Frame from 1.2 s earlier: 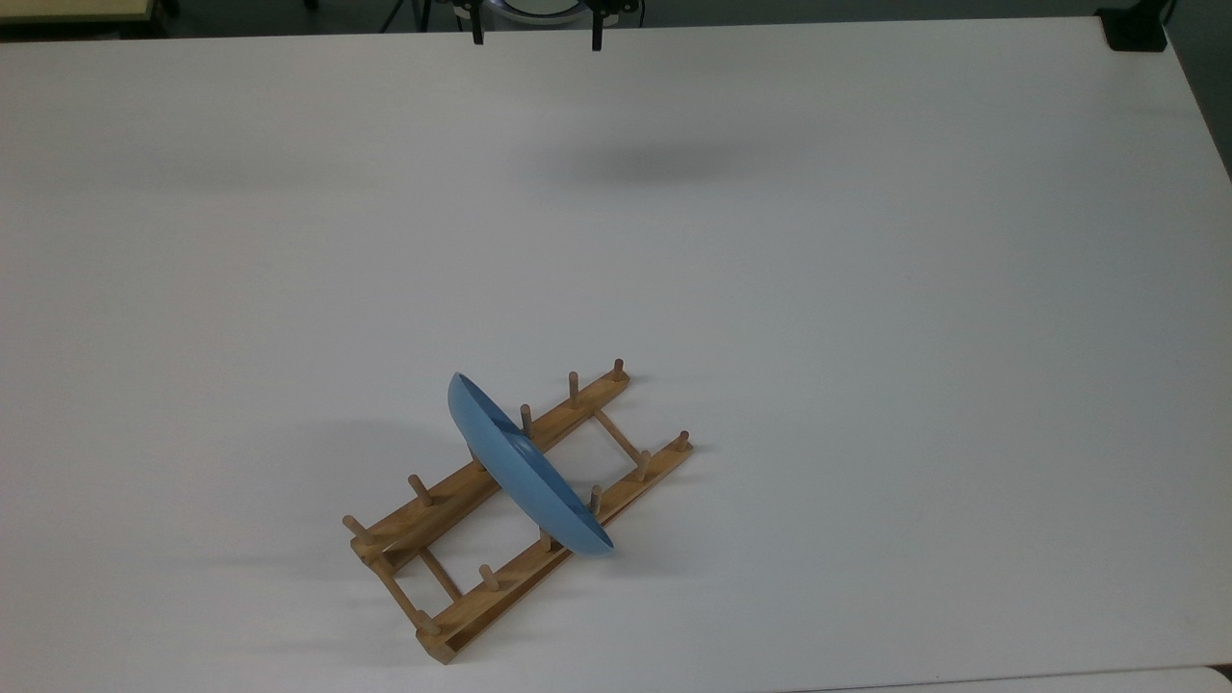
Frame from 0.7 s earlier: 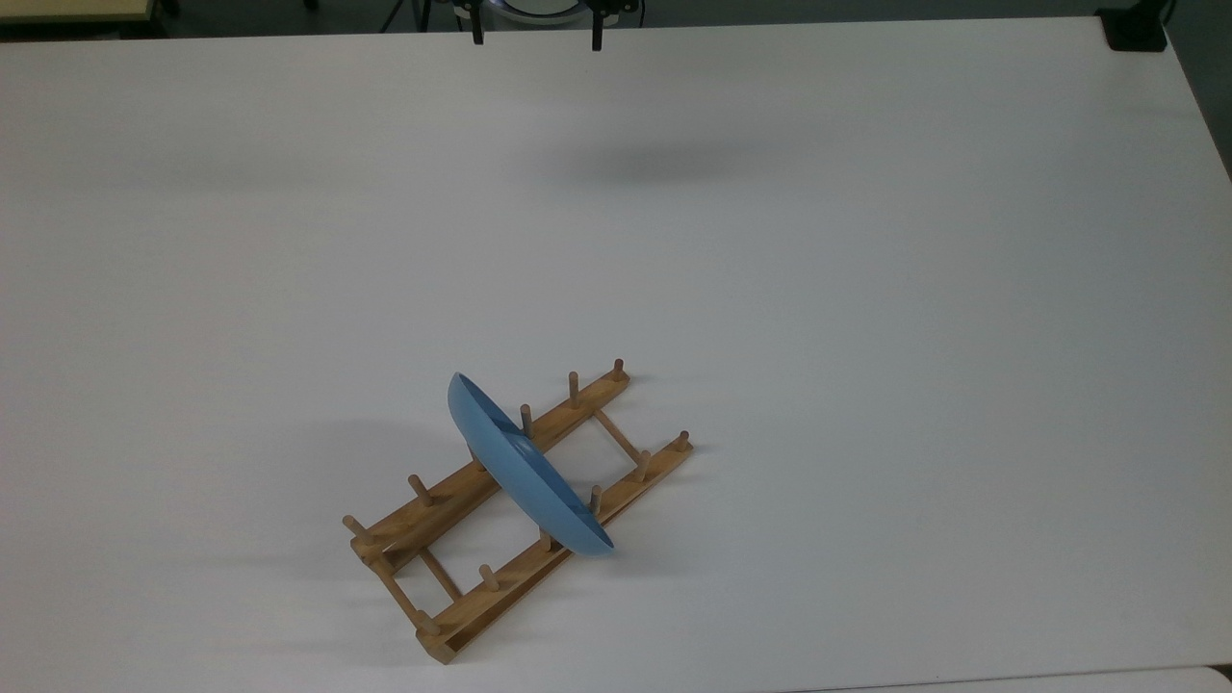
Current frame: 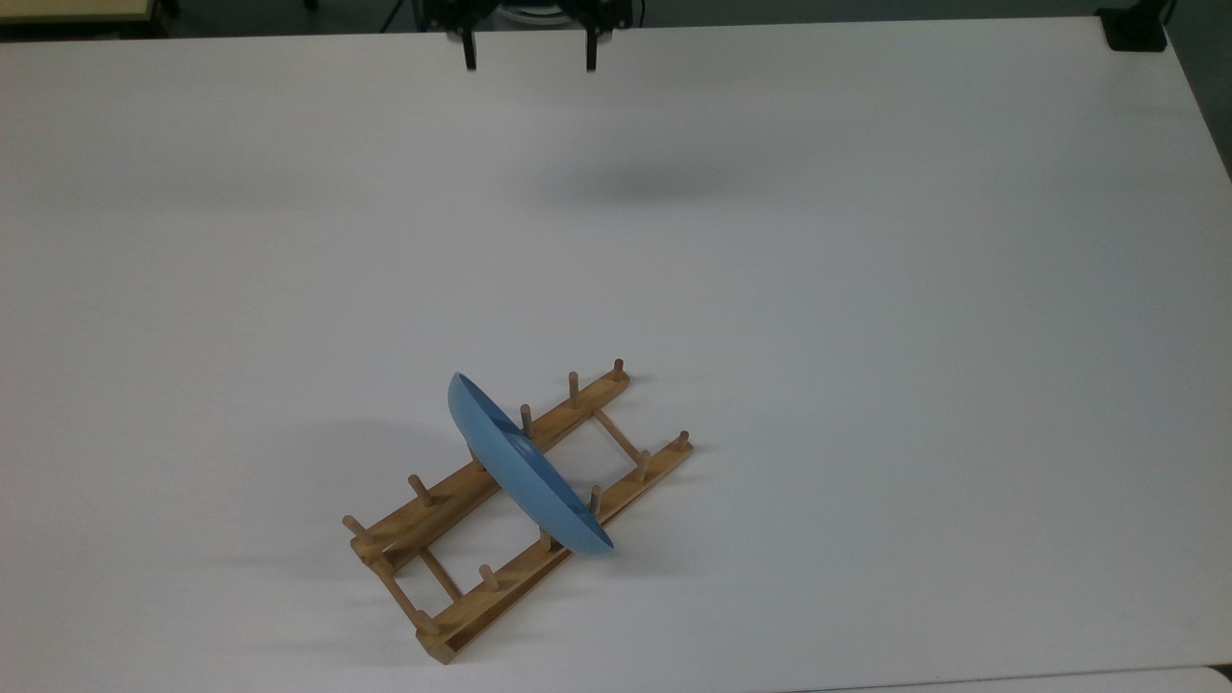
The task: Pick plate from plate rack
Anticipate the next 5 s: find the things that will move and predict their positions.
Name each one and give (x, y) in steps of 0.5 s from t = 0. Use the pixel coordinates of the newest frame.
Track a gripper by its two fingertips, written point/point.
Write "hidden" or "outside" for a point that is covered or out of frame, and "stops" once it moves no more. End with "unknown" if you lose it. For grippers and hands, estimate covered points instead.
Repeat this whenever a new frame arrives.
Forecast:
blue plate: (527, 466) (527, 466) (527, 466) (526, 466) (515, 458) (503, 426) (551, 342) (621, 236) (642, 173) (647, 194) (647, 194)
gripper: (475, 69)/(583, 69) (433, 246)/(539, 256) (435, 352)/(500, 363) (434, 384)/(471, 391) (428, 387)/(437, 389) (387, 356)/(397, 359) (406, 280)/(411, 282) (510, 208)/(515, 208) (566, 189)/(570, 187) (577, 236)/(585, 230) (537, 239)/(615, 209)

